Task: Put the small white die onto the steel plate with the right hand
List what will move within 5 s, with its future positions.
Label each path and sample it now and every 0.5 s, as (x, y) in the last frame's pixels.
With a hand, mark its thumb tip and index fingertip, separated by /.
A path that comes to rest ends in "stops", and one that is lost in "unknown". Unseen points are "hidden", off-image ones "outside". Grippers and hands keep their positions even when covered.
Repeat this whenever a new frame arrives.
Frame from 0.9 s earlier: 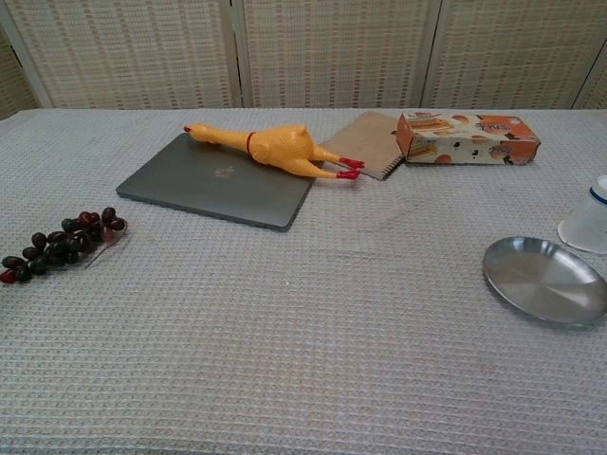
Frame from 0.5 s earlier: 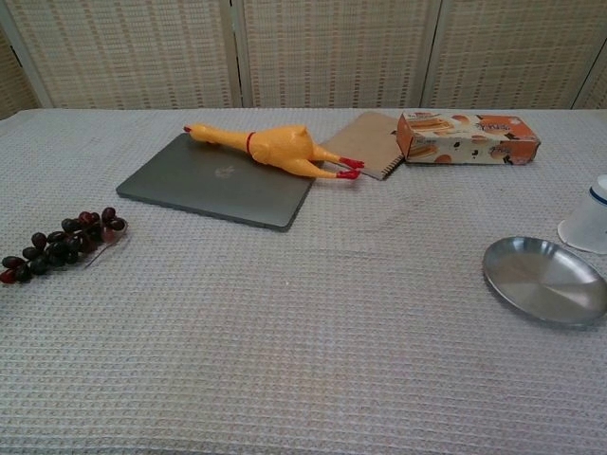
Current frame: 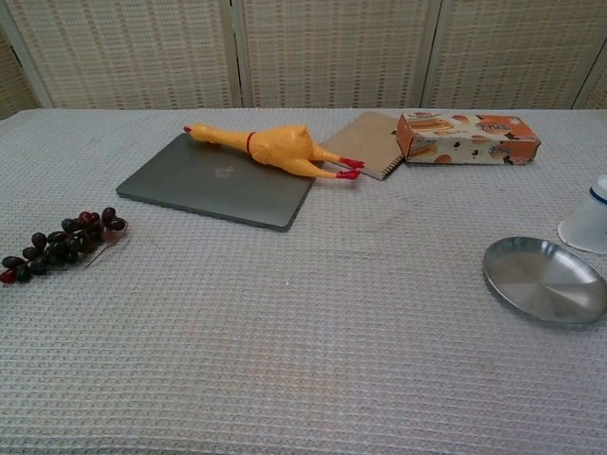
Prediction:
small white die: hidden hidden hidden hidden hidden hidden (570, 269) (528, 287) stops
white paper cup with blue stripe: (593, 215) (593, 215) (593, 215) (593, 215) (595, 213) (595, 213) (595, 213) (595, 213) (595, 213) (596, 217) (585, 201)
black five-fingered robot hand: outside outside outside outside outside outside (573, 280)/(561, 261) (600, 257)/(594, 190) outside (605, 220)/(589, 191) (605, 201)/(582, 173)

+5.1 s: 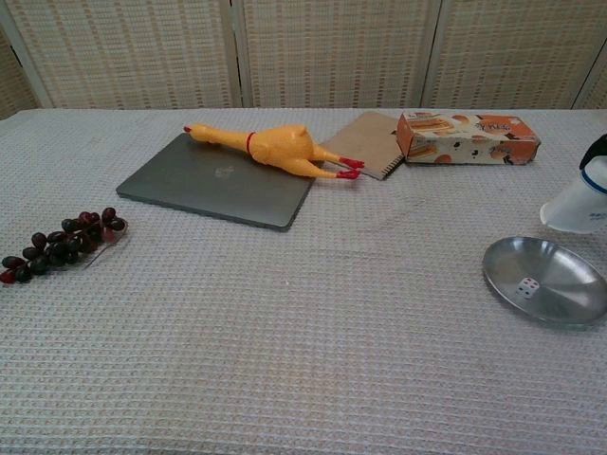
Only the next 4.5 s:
small white die: (528, 287) (528, 287) hidden hidden hidden hidden hidden (543, 270) stops
white paper cup with blue stripe: (582, 197) (561, 244) (555, 264) (546, 242) (558, 268) (549, 236) (570, 259) (581, 213) (600, 204) (592, 212)
round steel plate: (546, 281) (546, 281) (546, 281) (550, 275) (558, 287) (557, 282) stops
black five-fingered robot hand: (605, 197)/(580, 170) (592, 248)/(546, 211) (581, 268)/(538, 234) (570, 246)/(533, 213) (587, 274)/(541, 241) (572, 244)/(534, 211) (598, 265)/(553, 232) (605, 216)/(575, 187) outside outside

